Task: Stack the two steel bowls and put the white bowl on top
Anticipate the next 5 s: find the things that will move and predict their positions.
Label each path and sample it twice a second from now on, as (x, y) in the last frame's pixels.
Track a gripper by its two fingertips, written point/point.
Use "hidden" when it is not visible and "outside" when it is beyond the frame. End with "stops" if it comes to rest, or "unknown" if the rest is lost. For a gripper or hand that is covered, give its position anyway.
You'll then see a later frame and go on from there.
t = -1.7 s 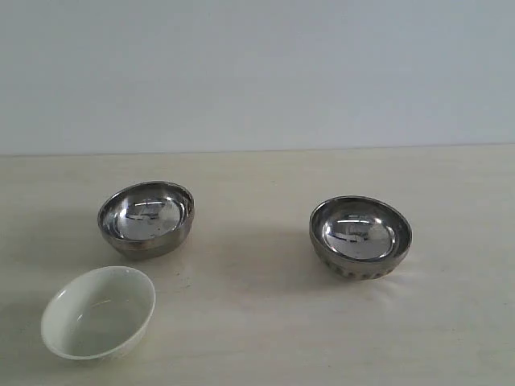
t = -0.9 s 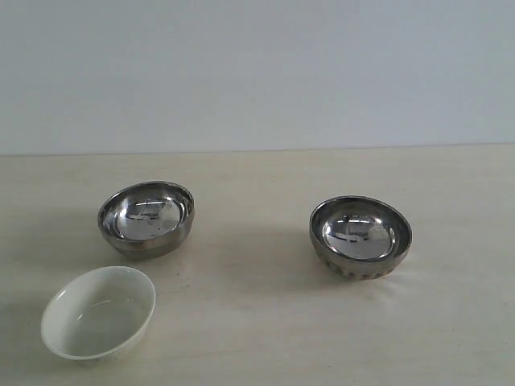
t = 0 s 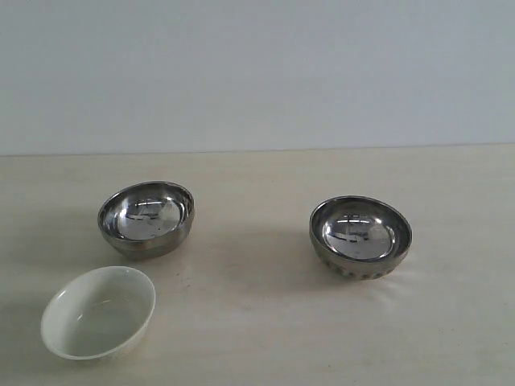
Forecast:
smooth steel bowl: (146, 220) (146, 220) (146, 220) (146, 220) (144, 226) (178, 233) (221, 240) (233, 286) (235, 306) stops
robot's right gripper: outside (288, 33)/(328, 23) (176, 165)/(220, 142) (165, 199)/(207, 184) (176, 210)/(181, 209) (220, 128)/(221, 128) (274, 181)/(275, 181) (283, 269)/(284, 268) (271, 267)/(272, 266) (275, 280)/(276, 280) (260, 286)/(292, 275)

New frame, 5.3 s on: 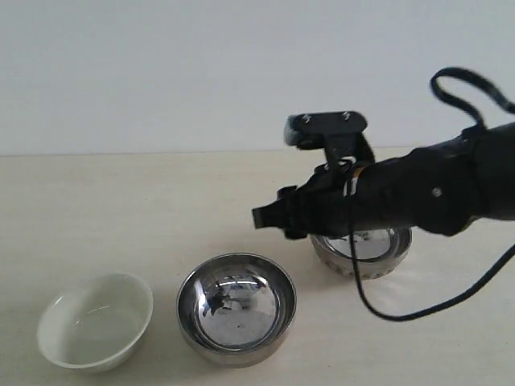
smooth steel bowl: (237, 310) (237, 310) (237, 310) (237, 310) (246, 311) (255, 311) stops
dimpled steel bowl: (360, 237) (360, 237) (358, 241) (312, 239) (270, 267) (255, 286) (258, 293) (258, 293) stops
robot's right gripper: (271, 219)/(305, 213) (383, 201)/(418, 204) (393, 242)/(400, 243) (383, 196)/(384, 196) (297, 251)/(298, 251) (293, 259)/(294, 258) (274, 241)/(301, 234) (284, 219)/(284, 219) (282, 234)/(282, 234) (249, 276)/(249, 276) (265, 290)/(265, 290)

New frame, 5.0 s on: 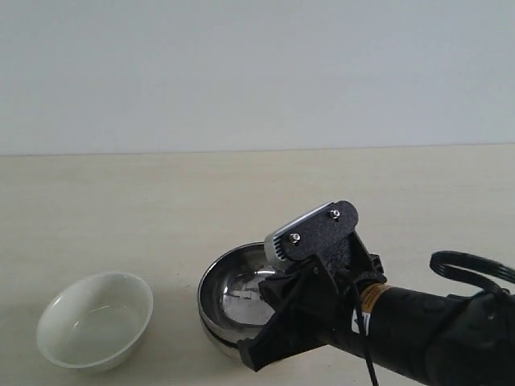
white bowl: (95, 321) (95, 321) (95, 321) (95, 321) (95, 321) hidden hidden hidden (266, 275) (260, 284) (256, 292)
robot's right gripper: (265, 290)/(265, 290) (271, 301)/(271, 301) (236, 246)/(236, 246) (65, 333)/(119, 266) outside/(97, 342) (94, 368)/(94, 367) (105, 248)/(105, 247) (208, 241)/(209, 240) (228, 304)/(228, 304) (227, 321)/(228, 320) (200, 315)/(226, 284)

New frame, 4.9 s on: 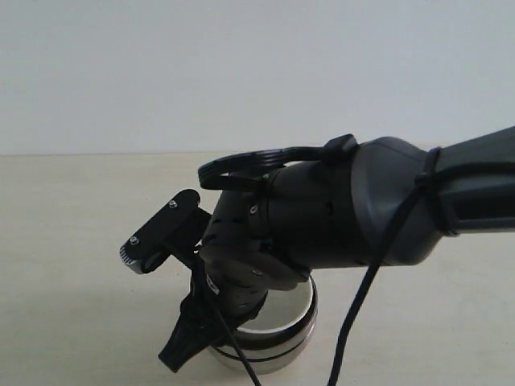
robot's right gripper: (206, 326)/(231, 294) (197, 279)/(225, 250) (207, 263)/(207, 263) (213, 253)/(213, 253) (212, 255)/(213, 255) (235, 189)/(235, 189) (433, 43)/(434, 43) outside outside outside outside

